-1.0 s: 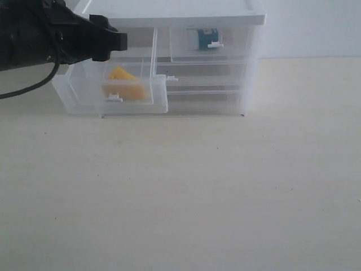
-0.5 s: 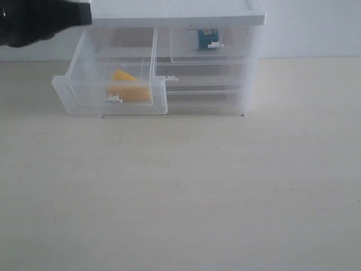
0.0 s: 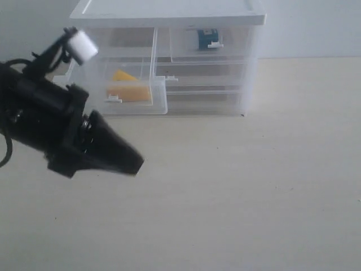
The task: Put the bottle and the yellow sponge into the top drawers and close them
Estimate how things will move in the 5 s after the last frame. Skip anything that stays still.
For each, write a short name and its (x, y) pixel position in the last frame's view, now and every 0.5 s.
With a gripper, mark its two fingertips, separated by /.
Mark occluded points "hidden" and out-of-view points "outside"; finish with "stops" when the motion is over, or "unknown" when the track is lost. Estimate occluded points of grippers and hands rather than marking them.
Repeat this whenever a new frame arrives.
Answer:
yellow sponge: (128, 87) (129, 80) (129, 73) (131, 63) (133, 51) (135, 42) stops
small clear plastic drawer: (113, 76) (115, 70) (117, 64) (120, 58) (124, 51) (126, 45) stops
robot's left gripper: (149, 166)/(150, 167) (98, 132)/(100, 132) (101, 90)/(103, 90) (112, 53)/(114, 53) (106, 37)/(108, 36) outside outside outside outside stops

